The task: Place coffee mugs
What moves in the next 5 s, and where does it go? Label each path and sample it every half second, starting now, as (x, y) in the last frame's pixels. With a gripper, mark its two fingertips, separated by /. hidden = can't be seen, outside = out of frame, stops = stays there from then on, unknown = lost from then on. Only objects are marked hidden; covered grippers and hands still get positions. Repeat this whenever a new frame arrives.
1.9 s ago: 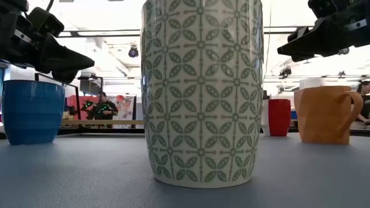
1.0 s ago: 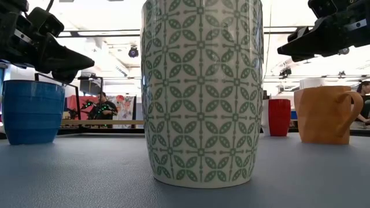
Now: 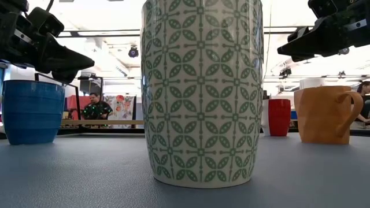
robot's left gripper: (93, 64)/(91, 62) (93, 64)/(91, 62) (93, 64)/(91, 62) (93, 64)/(92, 63) (96, 59)/(95, 58) (102, 40)/(101, 39) (107, 38)/(107, 36) (104, 54)/(105, 53) (75, 64)/(76, 62) (49, 78)/(50, 77) (46, 90)/(50, 90)

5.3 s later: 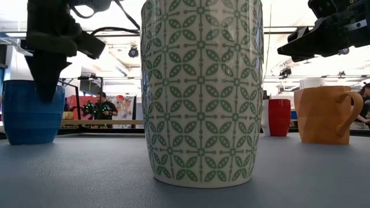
blue mug with white handle: (33, 112) (64, 99) (77, 93) (79, 98) (78, 100) (80, 102) (84, 103) (88, 104) (85, 104) stops
robot's left gripper: (46, 101)/(47, 103) (70, 89)/(70, 89) (88, 84)/(88, 84) (86, 91)/(86, 91) (85, 94)/(85, 94) (85, 99)/(85, 99) (94, 96)/(95, 96) (92, 99)/(94, 99) (86, 98)/(89, 99) (82, 96)/(85, 97) (83, 95)/(85, 96)

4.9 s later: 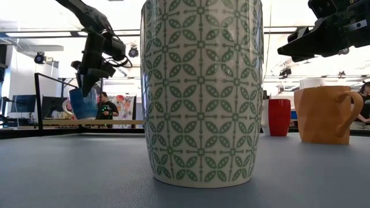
robot's left gripper: (82, 94)/(84, 95) (85, 99)/(86, 100) (86, 99)/(86, 99) (90, 99)/(91, 100) (87, 90)/(89, 91) (88, 74)/(91, 74) (60, 68)/(62, 67) outside outside outside outside

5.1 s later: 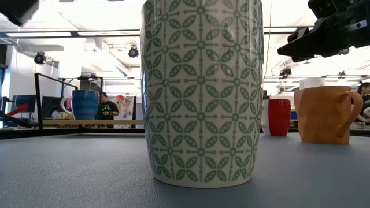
yellow mug: hidden (31, 77) (64, 91) (67, 97) (66, 100) stops
robot's left gripper: outside (34, 66)/(34, 66) (69, 82)/(69, 82) (77, 90)/(77, 90) (73, 94)/(74, 94) (75, 93)/(77, 93) (81, 84)/(83, 84) (103, 67)/(105, 67) (134, 57)/(135, 55) (146, 72)/(145, 71) (153, 76)/(152, 75)

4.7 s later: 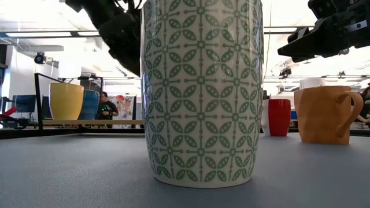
white mug with diamond pattern: hidden hidden hidden hidden (172, 109) (154, 96) (131, 91) (120, 93) (118, 98) (117, 102) (116, 104)
robot's left gripper: (152, 83)/(152, 82) (146, 72)/(143, 69) (163, 58)/(154, 54) (169, 85)/(162, 85) (170, 87)/(169, 87) (153, 72)/(153, 72) (136, 75)/(136, 75) (129, 80)/(129, 80) (125, 87)/(125, 87) (124, 91)/(124, 91) (122, 91)/(122, 91)

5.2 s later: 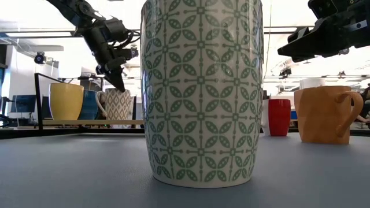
white mug with diamond pattern: (116, 105) (114, 105) (110, 103) (107, 103) stops
robot's left gripper: (123, 91)/(124, 91) (120, 97)/(121, 97) (115, 93)/(115, 93) (112, 94)/(112, 94) (113, 97)/(114, 97) (112, 94)/(113, 95) (117, 76)/(118, 76) (135, 59)/(135, 56) (134, 48)/(134, 44) (147, 18)/(146, 12) (145, 20)/(142, 14)
robot's right gripper: (282, 50)/(280, 51) (282, 50)/(280, 51) (282, 50)/(280, 51) (282, 50)/(280, 51) (282, 50)/(280, 51) (282, 50)/(280, 51) (282, 50)/(280, 51) (282, 50)/(280, 51) (279, 36)/(277, 37) (272, 30)/(270, 32) (290, 69)/(291, 71)

